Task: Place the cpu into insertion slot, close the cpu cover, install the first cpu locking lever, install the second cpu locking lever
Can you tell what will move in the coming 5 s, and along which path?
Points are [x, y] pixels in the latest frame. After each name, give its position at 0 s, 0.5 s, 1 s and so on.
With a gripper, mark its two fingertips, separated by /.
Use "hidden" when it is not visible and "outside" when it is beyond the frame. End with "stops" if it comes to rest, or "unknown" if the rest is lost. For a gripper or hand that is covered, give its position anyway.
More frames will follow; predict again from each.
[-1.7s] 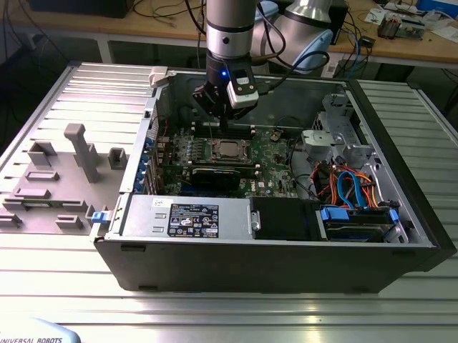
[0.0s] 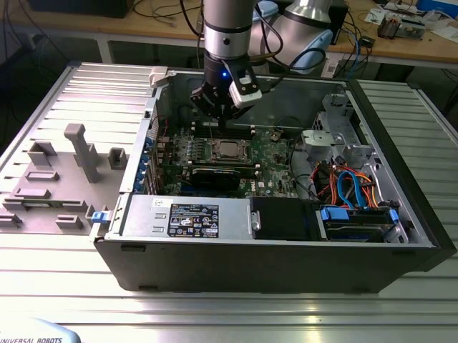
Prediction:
gripper: [222, 131]/[222, 131] [218, 131]/[218, 131] [216, 131]/[215, 131] [215, 131]/[215, 131] [215, 131]/[215, 131] [215, 131]/[214, 131] [214, 131]/[214, 131] [212, 131]/[212, 130] stops

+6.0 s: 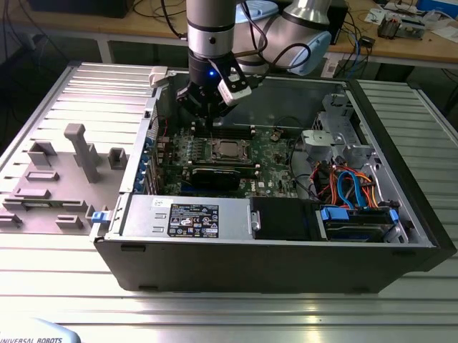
gripper: [209, 130]/[209, 130] [205, 130]/[205, 130] [202, 128]/[202, 128] [202, 125]/[202, 125] [204, 123]/[204, 123] [206, 122]/[205, 122] [206, 122]/[206, 122] [206, 122]/[206, 122] [205, 122]/[205, 122] [208, 121]/[208, 121] [210, 121]/[210, 121]

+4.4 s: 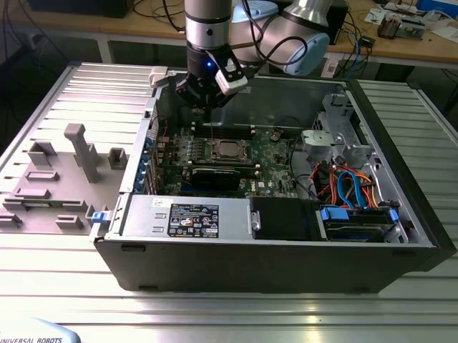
metal cpu locking lever: [212, 128] [213, 128] [216, 129] [226, 134] stops
gripper: [207, 121]/[207, 121] [210, 121]/[210, 121] [212, 121]/[211, 121] [213, 122]/[213, 122] stops

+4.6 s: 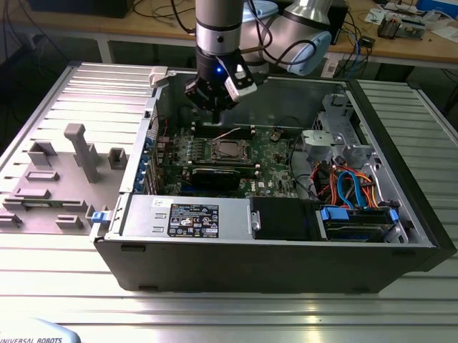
gripper: [216, 122]/[216, 122] [216, 122]/[216, 122] [216, 122]/[216, 122] [216, 122]/[216, 122] [218, 123]/[218, 123] [224, 125]/[223, 125] [226, 126]/[226, 126] [228, 129]/[228, 129] stops

